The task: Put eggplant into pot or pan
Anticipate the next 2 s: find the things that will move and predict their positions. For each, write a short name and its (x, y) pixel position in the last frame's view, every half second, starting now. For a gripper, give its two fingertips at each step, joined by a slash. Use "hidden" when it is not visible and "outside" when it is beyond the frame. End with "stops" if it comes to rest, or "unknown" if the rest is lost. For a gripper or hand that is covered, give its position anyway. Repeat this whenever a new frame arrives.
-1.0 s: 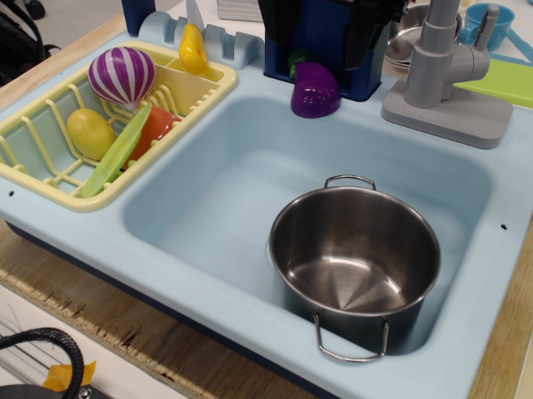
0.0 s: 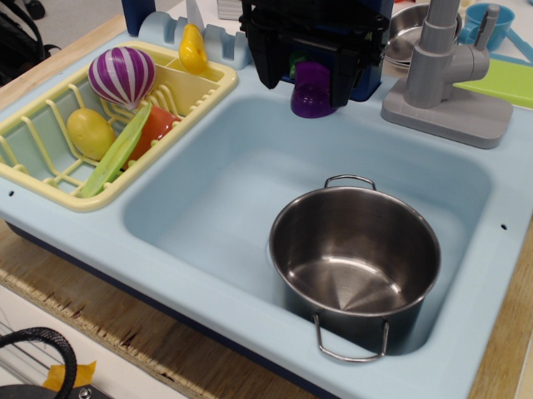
purple toy eggplant: (314, 86) (314, 87) (313, 89) (331, 87) (347, 121)
black gripper: (270, 87)/(338, 106) (276, 103)/(338, 118) (283, 111)/(338, 124) (293, 111)/(363, 130) (302, 147)/(386, 170)

